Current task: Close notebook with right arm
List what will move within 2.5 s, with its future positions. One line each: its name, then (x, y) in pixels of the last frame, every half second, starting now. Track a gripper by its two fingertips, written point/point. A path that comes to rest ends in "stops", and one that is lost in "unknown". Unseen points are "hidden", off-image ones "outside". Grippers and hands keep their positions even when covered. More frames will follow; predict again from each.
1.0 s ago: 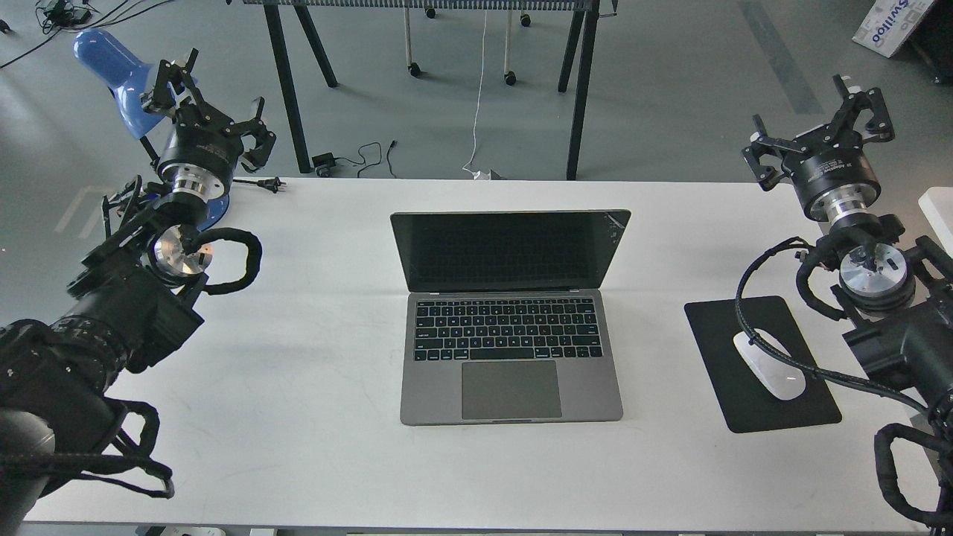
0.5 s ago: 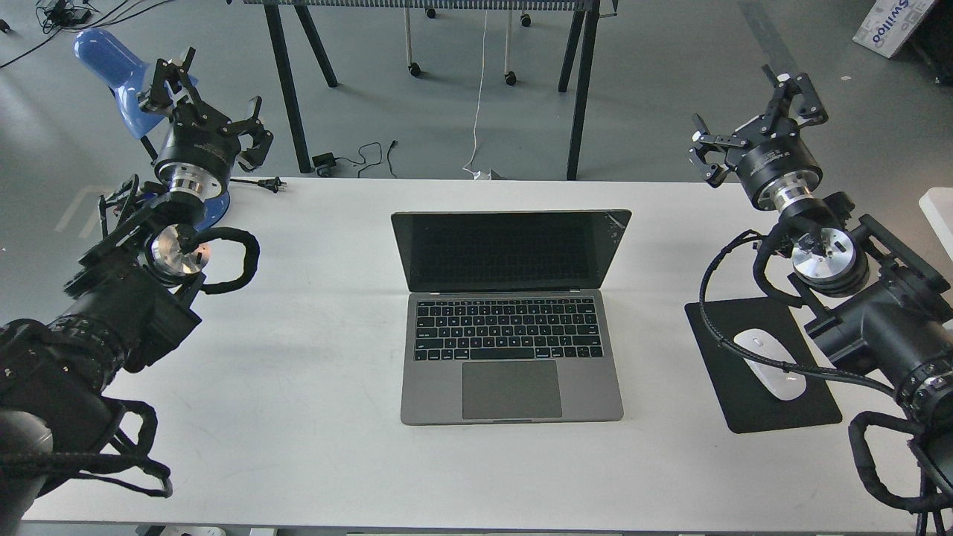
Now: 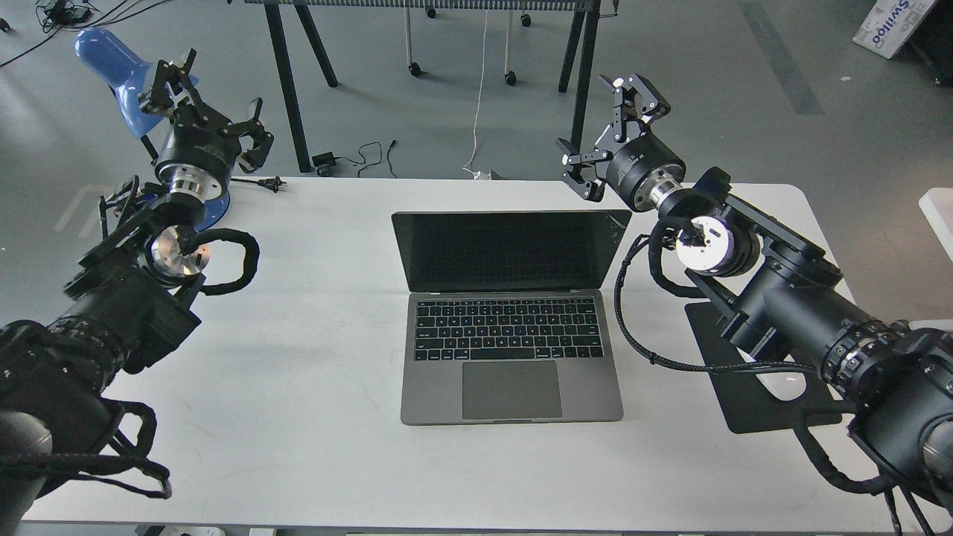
grey laptop: (509, 317) (511, 332) (511, 356) stops
robot's right gripper: (602, 83)/(562, 141) (566, 124)/(541, 186) (573, 193)/(554, 255) (562, 278)/(554, 334) (566, 301)/(560, 355) (594, 215)/(575, 271)

